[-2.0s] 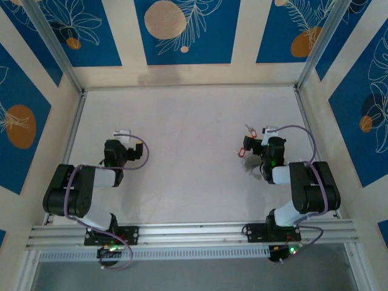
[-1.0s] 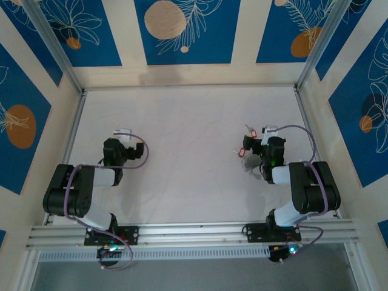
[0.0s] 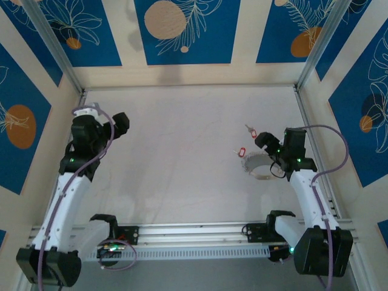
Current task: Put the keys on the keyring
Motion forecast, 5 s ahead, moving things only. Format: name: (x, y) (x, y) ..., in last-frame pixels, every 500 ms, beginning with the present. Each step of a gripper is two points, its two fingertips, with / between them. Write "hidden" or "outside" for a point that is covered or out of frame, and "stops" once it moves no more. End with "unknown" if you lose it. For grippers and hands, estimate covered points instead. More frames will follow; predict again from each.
large metal keyring with red-tagged key: (263, 165) (263, 165) (263, 165) (263, 165) (251, 171) (211, 179) (179, 184) (179, 184) (172, 187) stops
robot's left gripper: (102, 125)/(123, 116) (151, 138)/(170, 139) (152, 140)/(171, 142) (147, 136)/(167, 139) (132, 132)/(154, 135) (129, 132)/(151, 133) (125, 131)/(148, 132) (149, 174)/(165, 166) (155, 172)/(171, 163) (141, 154)/(158, 147) (135, 153)/(153, 148)
robot's right gripper: (260, 139)/(275, 151) (251, 166)/(257, 172) (256, 164)/(261, 168) (246, 160)/(257, 168) (225, 167)/(237, 173) (182, 173)/(195, 176) (186, 159)/(200, 163) (190, 181)/(202, 183) (176, 196)/(187, 197) (188, 183)/(193, 184) (186, 179)/(189, 179)

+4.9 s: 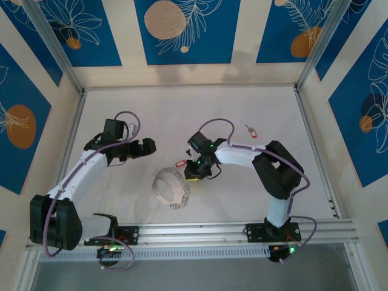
large metal keyring with red-tagged key: (170, 187) (169, 187) (169, 187) (169, 187) (171, 186) (177, 182) (179, 180) stops
robot's right gripper: (187, 179)/(190, 179) (185, 185)/(189, 185) (185, 182)/(188, 182) (183, 184)/(187, 184) (185, 184)/(188, 183) (193, 176)/(195, 176) (195, 174)/(198, 174) (195, 171)/(199, 171) (194, 172)/(197, 166) (198, 172)/(197, 165) (196, 178)/(193, 173)

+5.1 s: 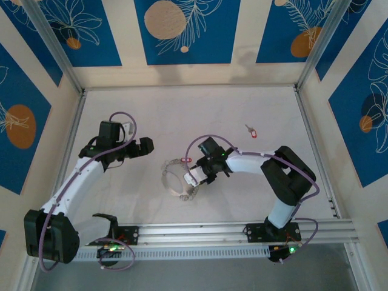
large metal keyring with red-tagged key: (180, 179) (176, 178) (175, 177) (175, 177) (175, 177) (174, 177) (173, 177) (172, 177) (171, 178) (172, 183) (171, 184)
robot's left gripper: (132, 150)/(151, 146) (133, 151)/(151, 146) (133, 151)/(151, 146) (133, 151)/(151, 146) (133, 151)/(151, 146) (133, 151)/(151, 146) (133, 151)/(152, 146) (133, 152)/(152, 147) (133, 152)/(152, 147) (139, 148)/(157, 146) (163, 150)/(170, 163)
robot's right gripper: (196, 180)/(192, 174) (191, 175)/(188, 171) (190, 172)/(188, 169) (191, 172)/(189, 168) (189, 170)/(187, 166) (189, 169)/(187, 167) (188, 169)/(186, 167) (187, 170)/(185, 168) (186, 171)/(185, 170) (187, 176)/(187, 176) (187, 181)/(187, 181)

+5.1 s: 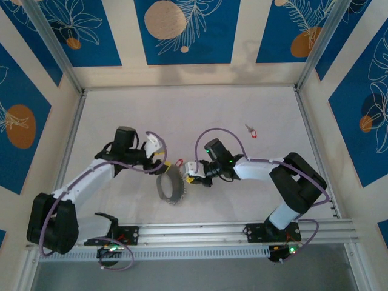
large metal keyring with red-tagged key: (171, 184) (173, 182) (173, 182) (175, 182) (176, 182) (178, 182) (180, 182) (183, 182) (186, 182) stops
robot's left gripper: (166, 153)/(171, 165) (182, 170)/(182, 179) (184, 174)/(183, 182) (184, 175)/(184, 180) (185, 177)/(185, 177) (185, 177)/(185, 177) (186, 178)/(186, 178) (186, 176)/(186, 176) (186, 177)/(186, 177) (186, 177)/(186, 177) (184, 175)/(184, 181)

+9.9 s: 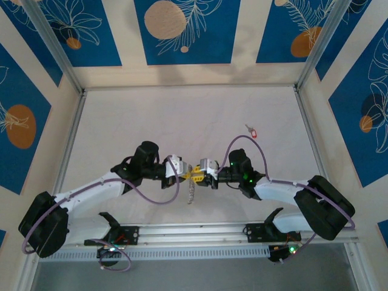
robot's left gripper: (190, 175)/(190, 175) (190, 172)/(191, 176) (189, 171)/(189, 171) (190, 172)/(190, 172) (192, 171)/(192, 171) (189, 167)/(189, 172) (185, 172)/(185, 175) (186, 171)/(185, 175) (186, 172)/(186, 172) (191, 168)/(191, 168) (193, 168)/(193, 168)

